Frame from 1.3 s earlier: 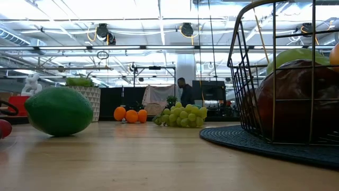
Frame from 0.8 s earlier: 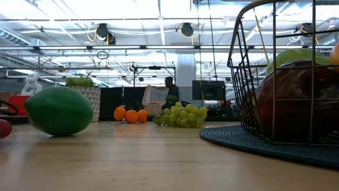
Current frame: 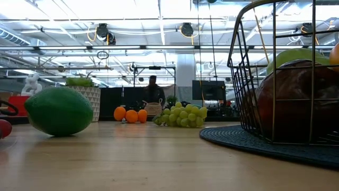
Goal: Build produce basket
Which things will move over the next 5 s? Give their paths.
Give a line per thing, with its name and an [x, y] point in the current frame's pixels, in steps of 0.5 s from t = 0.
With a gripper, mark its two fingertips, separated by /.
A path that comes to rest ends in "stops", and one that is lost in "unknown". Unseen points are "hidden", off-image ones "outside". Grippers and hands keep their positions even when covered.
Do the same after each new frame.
green cucumber: hidden hidden hidden hidden [319, 20] [309, 39] [297, 47] stops
robot's left gripper: outside outside outside outside outside outside outside [112, 25]/[116, 6] [72, 71]/[83, 68] [57, 84]/[86, 85] [44, 106]/[78, 108]
robot's right gripper: outside outside outside outside outside outside outside outside/[299, 10] outside/[296, 8] outside/[296, 6] outside/[296, 4]

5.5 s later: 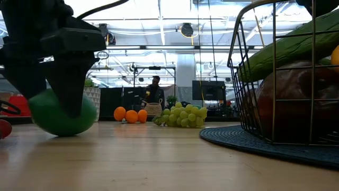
green lime: [63, 112] [61, 112] [109, 43] hidden hidden hidden hidden hidden hidden hidden hidden
robot's left gripper: [45, 112]/[75, 116] [52, 112]/[72, 115] [102, 53]/[119, 40] outside outside outside outside outside outside outside outside
robot's right gripper: outside/[295, 0] outside/[295, 0] outside/[295, 1] outside outside outside outside outside outside outside outside

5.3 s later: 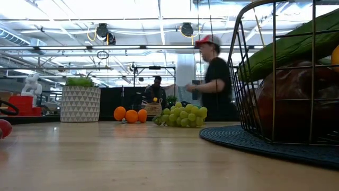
robot's left gripper: outside outside outside outside outside [183, 10]/outside [181, 21]/outside [174, 28]/[190, 11] [159, 40]/[175, 30] [153, 42]/[167, 32] [151, 43]/[165, 33]
robot's right gripper: outside outside outside outside outside outside outside/[273, 16] [217, 12]/[217, 25] [194, 62]/[199, 67] [190, 73]/[188, 73] [194, 82]/[194, 82]

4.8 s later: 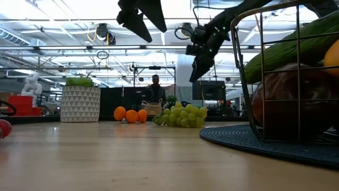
green lime: [194, 113] [194, 113] [194, 113] [194, 113] [194, 113] [201, 113] [206, 111] [207, 103] [209, 95] [213, 80] [236, 44]
robot's left gripper: [152, 42]/[165, 32] [152, 43]/[166, 33] [153, 42]/[167, 32] [154, 41]/[168, 32] [155, 41]/[169, 31] [155, 41]/[170, 30] [155, 41]/[170, 30] [156, 40]/[170, 29] [156, 40]/[170, 29] [156, 39]/[169, 28] [157, 37]/[171, 25]
robot's right gripper: [194, 79]/[193, 79] [197, 86]/[197, 87] [199, 92]/[199, 92] [193, 92]/[196, 86] [187, 103]/[191, 96] [191, 109]/[197, 103] [198, 112]/[203, 106] [203, 113]/[208, 107] [206, 115]/[210, 109] [210, 80]/[215, 79] [228, 39]/[232, 49]

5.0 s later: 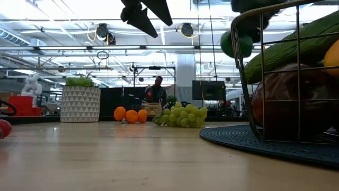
green lime: [236, 44] [240, 19] [239, 8] [238, 0] hidden hidden hidden [240, 1] [250, 9] [260, 26] [259, 60]
robot's left gripper: [157, 37]/[171, 25] [161, 31]/[177, 16] [169, 17]/outside [169, 15]/outside [169, 15]/outside [170, 14]/outside [171, 13]/outside stops
robot's right gripper: [228, 39]/[232, 49] [234, 4]/[229, 27] outside outside outside outside outside outside outside/[231, 9] [257, 12]/[246, 38] [260, 26]/[244, 52]

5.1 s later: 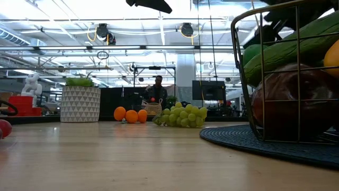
robot's left gripper: [172, 12]/outside [171, 23]/[188, 5] [170, 32]/[189, 20] [183, 54]/[203, 42] [187, 77]/[208, 69] [186, 83]/[207, 78] [184, 81]/[207, 77] [182, 81]/[203, 76] [178, 73]/[197, 67] [182, 74]/[203, 67] [187, 79]/[209, 74]
robot's right gripper: [260, 19]/[244, 46] [265, 2]/[246, 29] [259, 0]/[242, 21] outside/[247, 17] [258, 6]/[246, 22] [256, 10]/[245, 25] [253, 14]/[243, 28] stops

